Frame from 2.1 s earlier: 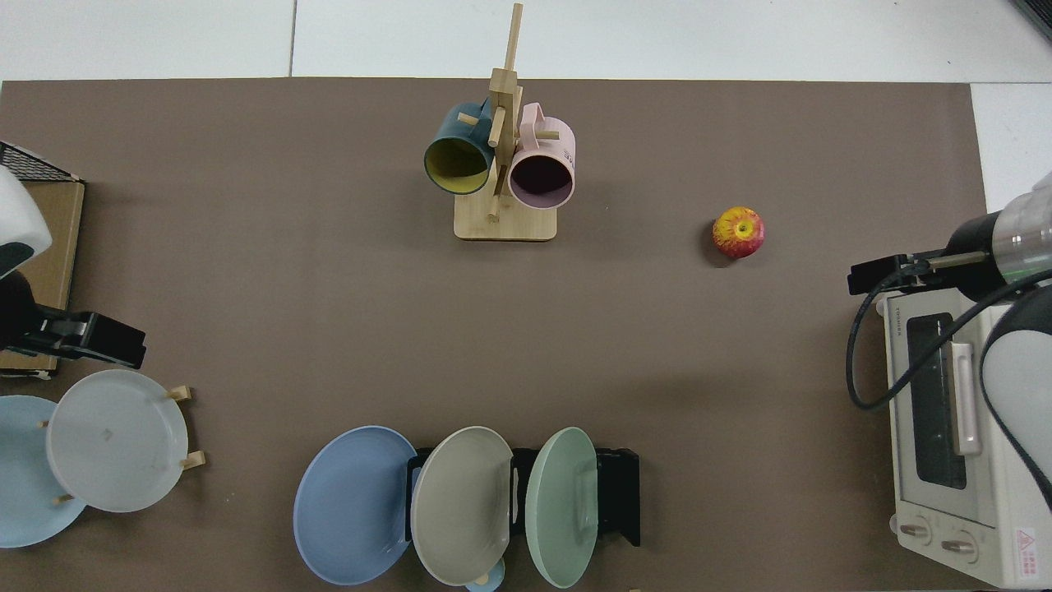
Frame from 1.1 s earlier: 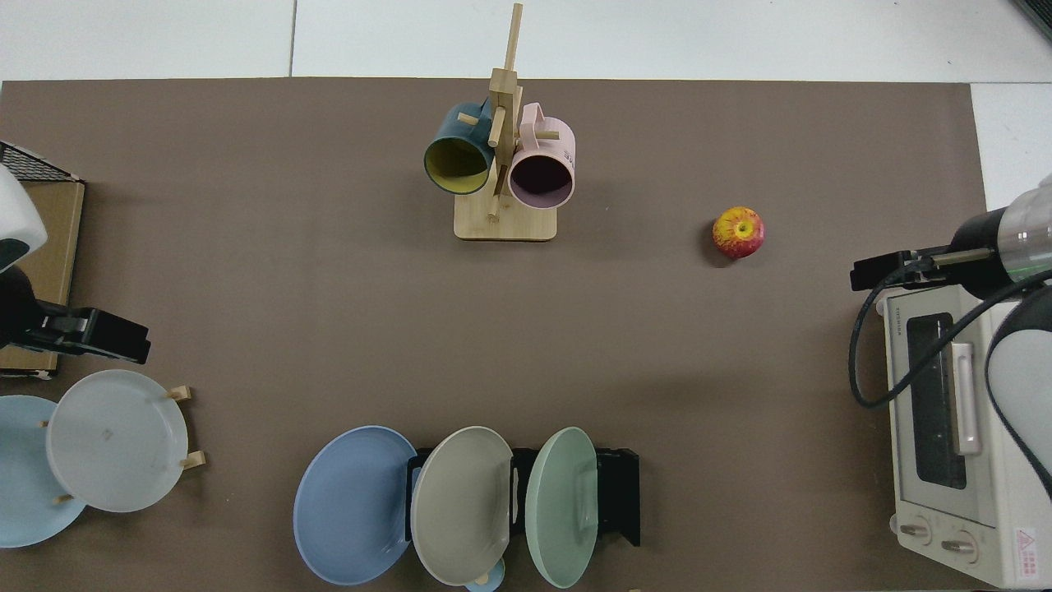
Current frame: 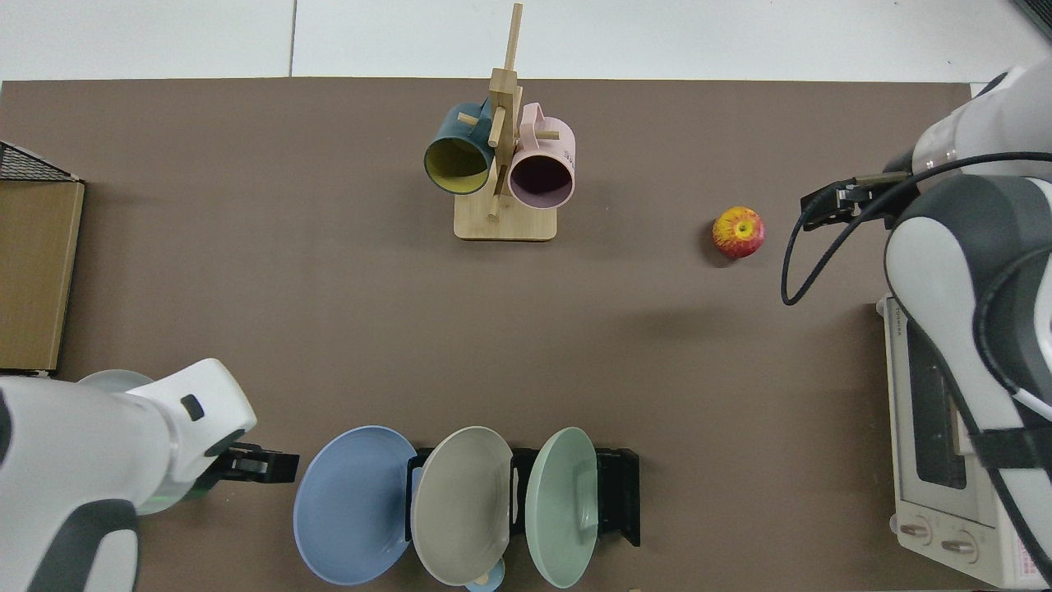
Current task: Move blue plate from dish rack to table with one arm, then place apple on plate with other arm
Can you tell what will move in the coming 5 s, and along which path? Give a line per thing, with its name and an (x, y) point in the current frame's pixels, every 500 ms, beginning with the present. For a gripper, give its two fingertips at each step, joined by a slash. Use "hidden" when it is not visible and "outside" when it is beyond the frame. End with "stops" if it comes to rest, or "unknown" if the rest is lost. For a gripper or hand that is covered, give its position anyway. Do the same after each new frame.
blue plate: (355, 505) (355, 505) (356, 506) (348, 499) (321, 474) (297, 396) (363, 301) (440, 314) (459, 309) (472, 314) (480, 317)
red and yellow apple: (738, 232) (738, 232) (738, 232) (738, 232) hidden hidden hidden (745, 227) (758, 225) (760, 267) (710, 304)
robot's left gripper: (310, 471)/(238, 460) (333, 487)/(269, 477) (315, 490)/(304, 488) (284, 485)/(275, 484) (215, 448)/(209, 448) (232, 349)/(228, 349) (295, 302)/(292, 303) (385, 316)/(381, 317) (418, 322)/(415, 323) (433, 315)/(404, 320) (318, 305)/(255, 309)
robot's right gripper: (869, 215)/(795, 217) (832, 202)/(763, 205) (792, 200)/(729, 203) (767, 204)/(709, 207) (760, 218)/(704, 221) (755, 228)/(709, 230) (758, 227)/(714, 229) (768, 215)/(720, 218) (810, 234)/(755, 235) (789, 279)/(734, 278) (723, 290)/(668, 284)

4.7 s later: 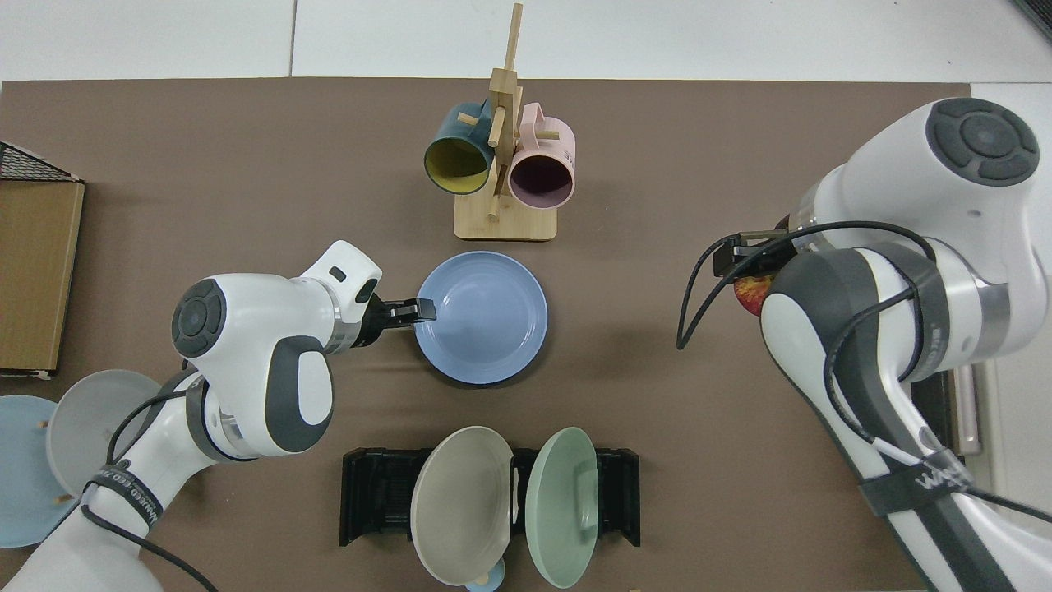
red and yellow apple: (761, 289) (681, 312) (593, 338) (519, 360) hidden hidden (480, 337) stops
robot's left gripper: (431, 305)/(388, 314) (254, 323)/(179, 323) (219, 321)/(131, 316) (209, 307)/(119, 302) (191, 306)/(99, 301) (180, 305)/(87, 302) (180, 305)/(87, 302) (180, 305)/(87, 302) (175, 304)/(81, 301) (168, 305)/(72, 303) (168, 306)/(72, 303)
robot's right gripper: (768, 279)/(713, 277) (695, 300)/(641, 292) (595, 349)/(541, 336) (524, 365)/(473, 348) (494, 349)/(447, 331) (504, 330)/(461, 310) (507, 339)/(467, 319) (512, 340)/(460, 315) (542, 305)/(477, 291) (665, 242)/(593, 243) (788, 206)/(717, 226)

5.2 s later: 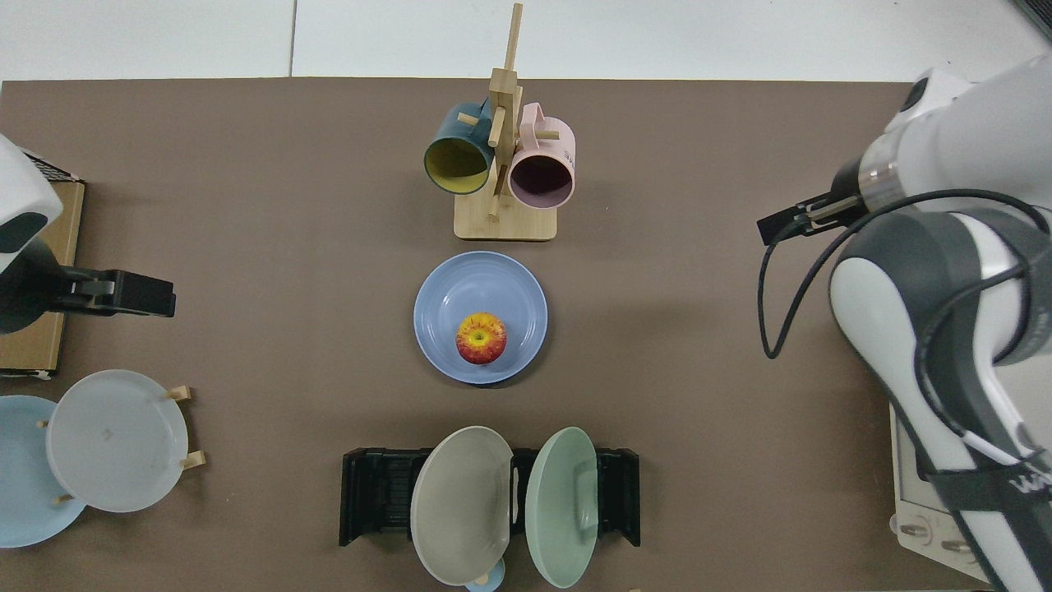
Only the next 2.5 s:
robot's right gripper: (840, 211)/(769, 233) (916, 238)/(844, 260) (915, 242)/(841, 264) (924, 244)/(848, 264) (930, 252)/(853, 280) (956, 276)/(878, 293)

